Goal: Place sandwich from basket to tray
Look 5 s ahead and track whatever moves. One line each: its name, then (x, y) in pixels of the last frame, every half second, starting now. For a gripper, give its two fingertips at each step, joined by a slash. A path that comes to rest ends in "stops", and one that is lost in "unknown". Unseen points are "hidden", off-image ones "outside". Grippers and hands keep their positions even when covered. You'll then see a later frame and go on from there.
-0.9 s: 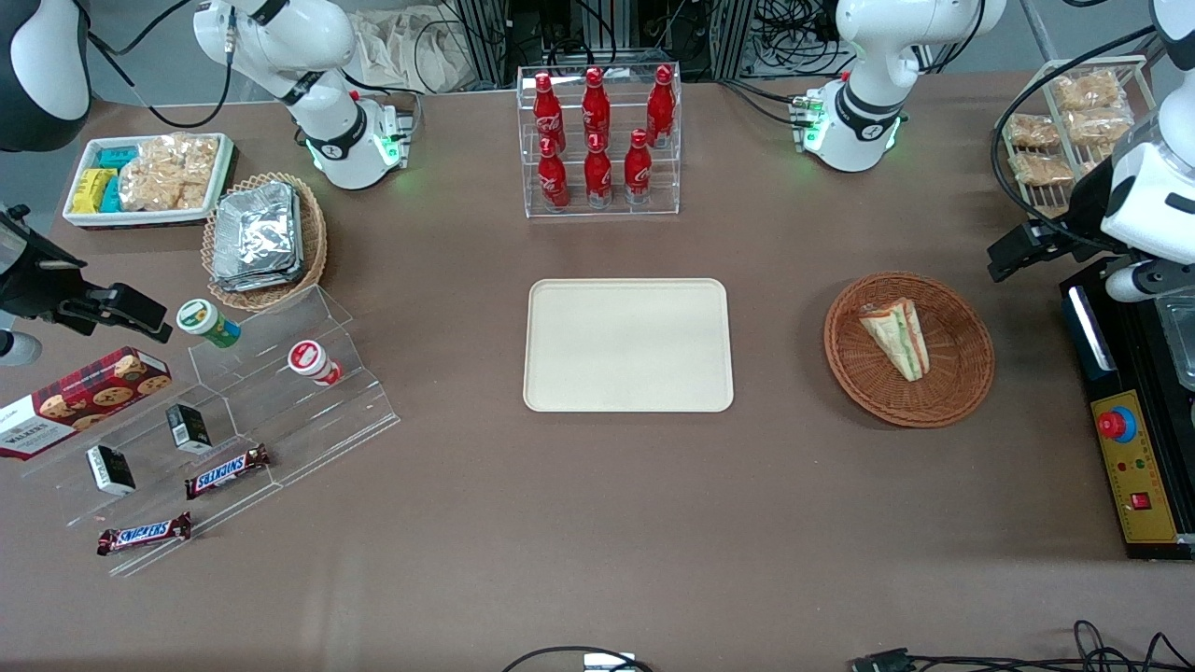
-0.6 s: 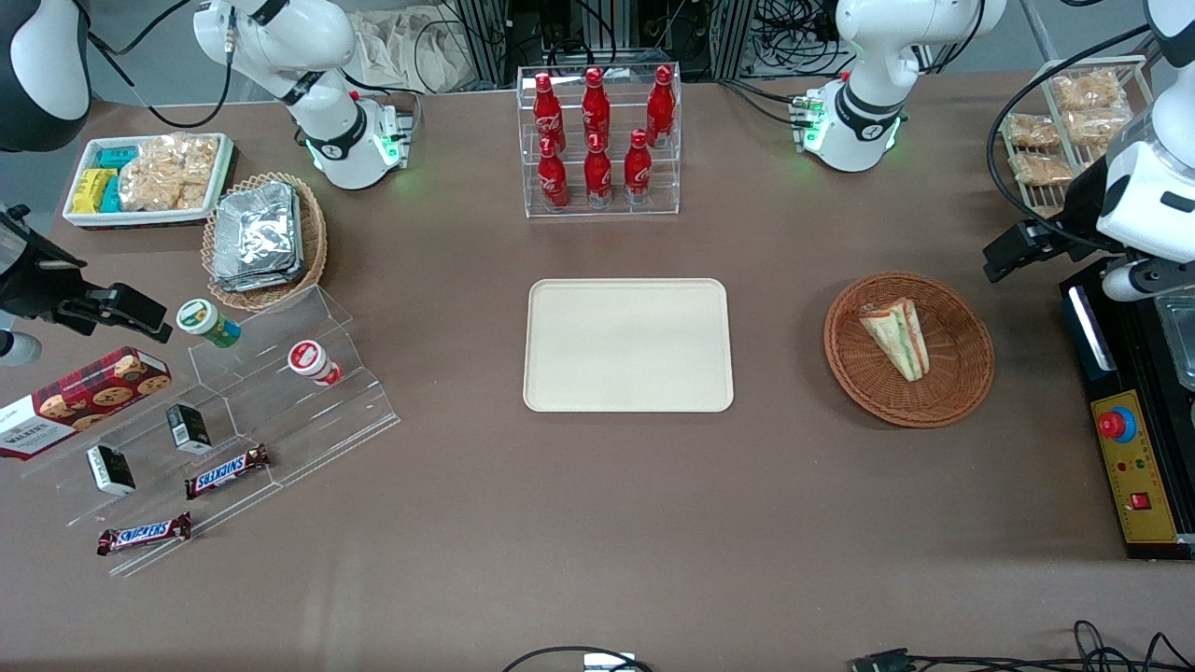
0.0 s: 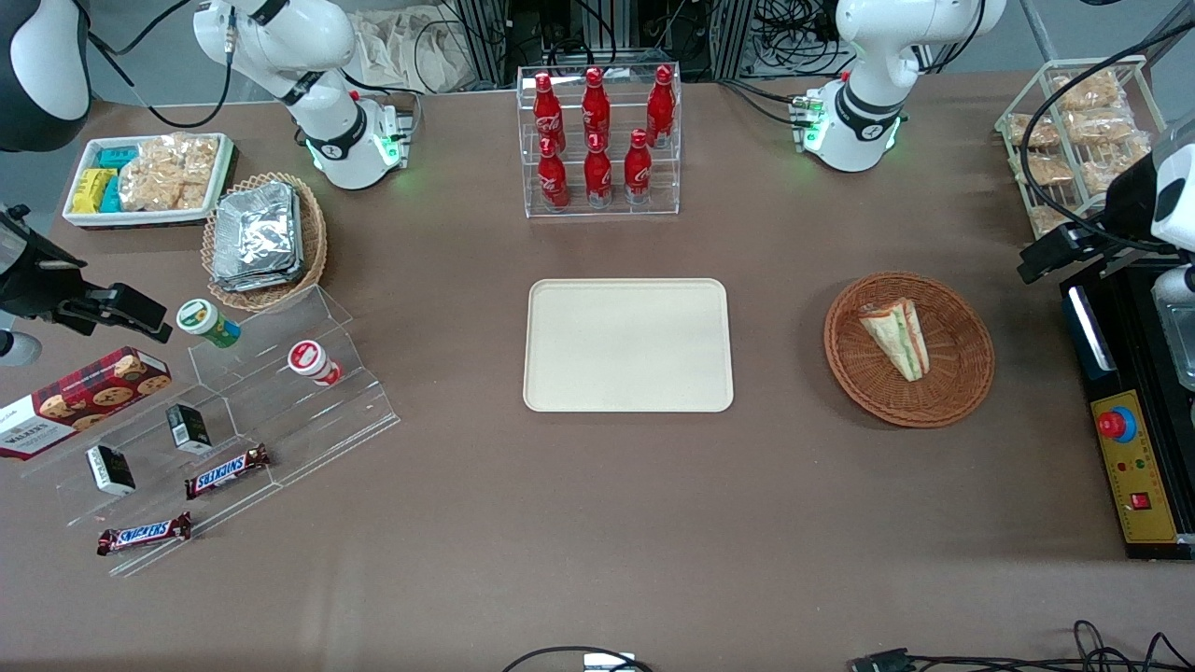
wrapped triangular sandwich: (898, 338) (898, 338) (898, 338) (903, 334) (918, 324) (933, 314) (951, 299) hidden hidden hidden hidden
gripper: (1027, 275)/(1098, 250) (954, 294)/(1012, 273) (917, 320)/(964, 300) (876, 348)/(916, 326) (878, 344)/(899, 333) (915, 318)/(926, 312) (968, 292)/(982, 287) (793, 289)/(807, 289) (699, 317)/(712, 317) (689, 345)/(699, 344) (682, 347)/(703, 346)

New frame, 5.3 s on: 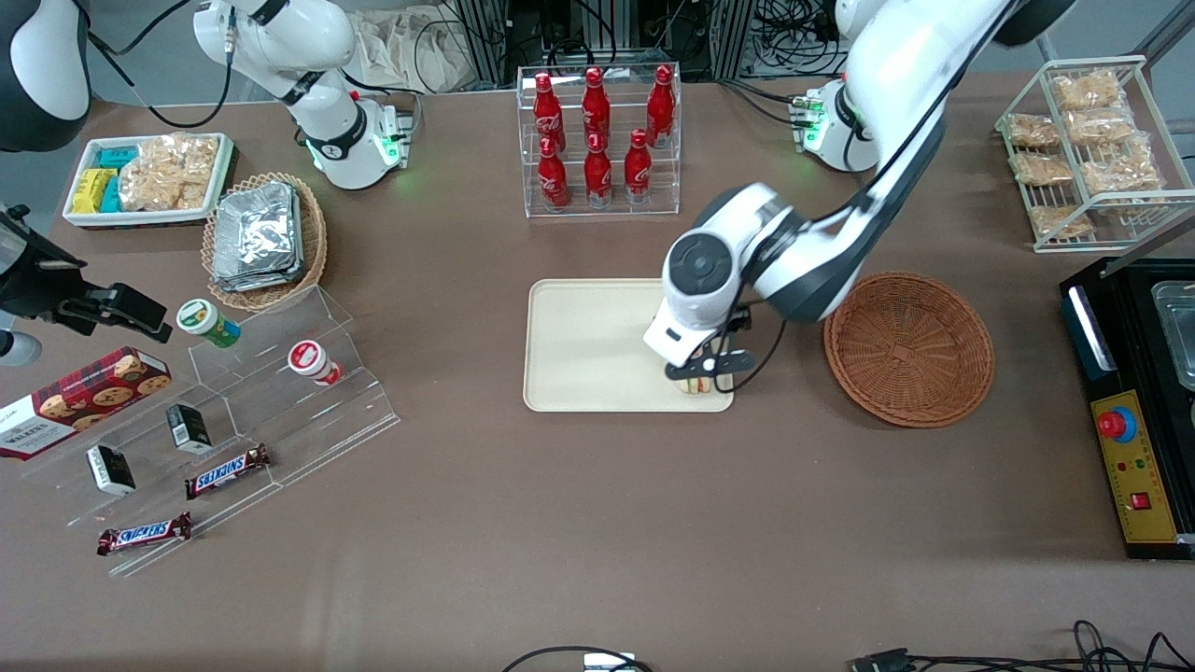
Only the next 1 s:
gripper: (679, 336)/(729, 329) (796, 280)/(864, 266) (971, 265)/(1043, 252)

